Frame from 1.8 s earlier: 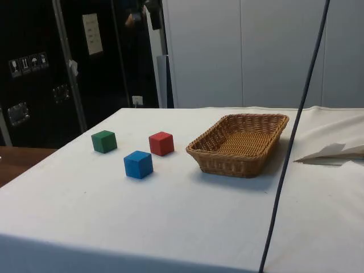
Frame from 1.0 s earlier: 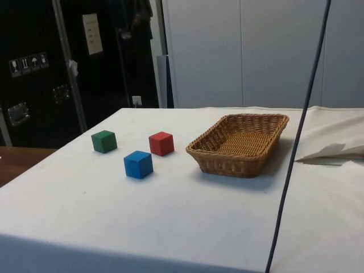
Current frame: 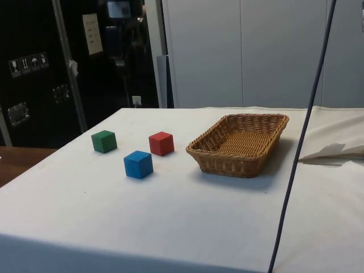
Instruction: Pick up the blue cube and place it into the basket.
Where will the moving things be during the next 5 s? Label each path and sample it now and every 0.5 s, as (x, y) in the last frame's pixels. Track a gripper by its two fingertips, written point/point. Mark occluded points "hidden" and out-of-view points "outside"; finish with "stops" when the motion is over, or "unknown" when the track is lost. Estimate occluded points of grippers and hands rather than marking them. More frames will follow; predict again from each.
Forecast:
black two-finger gripper: (122, 77)/(139, 65) (119, 95)/(136, 83) (117, 113)/(134, 100) (120, 127)/(138, 114) (123, 141)/(142, 128) (126, 154)/(145, 140) (127, 163)/(147, 149) (127, 167)/(147, 153) (128, 168)/(148, 153) (130, 170)/(148, 155) (134, 171)/(147, 158)

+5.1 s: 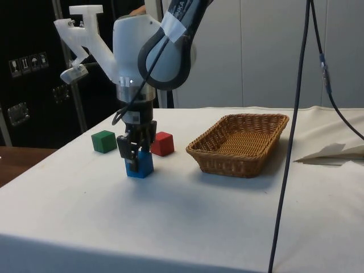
blue cube: (139, 164) (141, 158) (147, 145) (156, 130) (168, 118) (181, 109) (196, 104) (211, 103) (226, 111) (235, 121) (242, 131)
black two-finger gripper: (134, 171)/(146, 158) (137, 164)/(149, 151) (143, 151)/(154, 139) (152, 136)/(163, 125) (164, 124)/(175, 113) (177, 114)/(187, 104) (192, 108)/(201, 99) (208, 107)/(216, 98) (224, 115)/(231, 105) (233, 126)/(240, 115) (239, 136)/(246, 125)

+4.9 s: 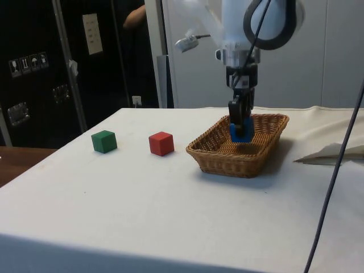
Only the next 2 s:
blue cube: (242, 130) (243, 135) (244, 138) stops
black two-finger gripper: (239, 135)/(246, 124) (239, 139)/(246, 127) (237, 137)/(245, 125) (231, 126)/(241, 115) (226, 116)/(237, 105)

